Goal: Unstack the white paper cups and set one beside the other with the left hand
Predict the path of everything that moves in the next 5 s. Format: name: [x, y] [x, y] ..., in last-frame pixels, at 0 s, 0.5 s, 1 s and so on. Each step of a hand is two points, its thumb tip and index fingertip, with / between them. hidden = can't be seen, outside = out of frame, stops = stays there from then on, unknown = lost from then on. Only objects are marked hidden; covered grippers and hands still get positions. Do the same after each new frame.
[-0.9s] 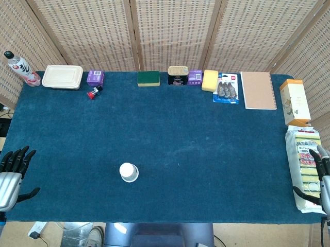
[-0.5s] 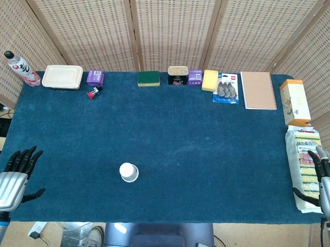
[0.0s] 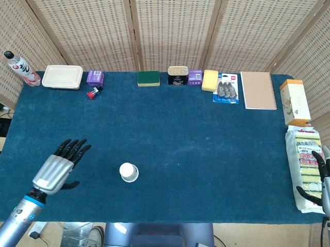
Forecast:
white paper cup: [128, 171] [128, 171] [128, 171] [128, 171] [128, 171] [127, 170] [125, 166] [113, 161] [103, 161] [106, 165] [109, 167]
left robot hand: [79, 183]/[91, 146] [106, 183]/[125, 150] [121, 183]/[140, 152] [124, 179]/[138, 156] [124, 178]/[135, 161] [123, 177]/[133, 159] [119, 174]/[128, 156] [106, 169]/[114, 150] [97, 168]/[103, 150] [100, 172]/[107, 154] [104, 173]/[110, 156]

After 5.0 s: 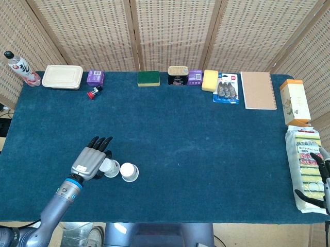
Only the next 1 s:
left robot hand: [104, 173]/[110, 156] [104, 173]/[110, 156] [100, 175]/[111, 144]

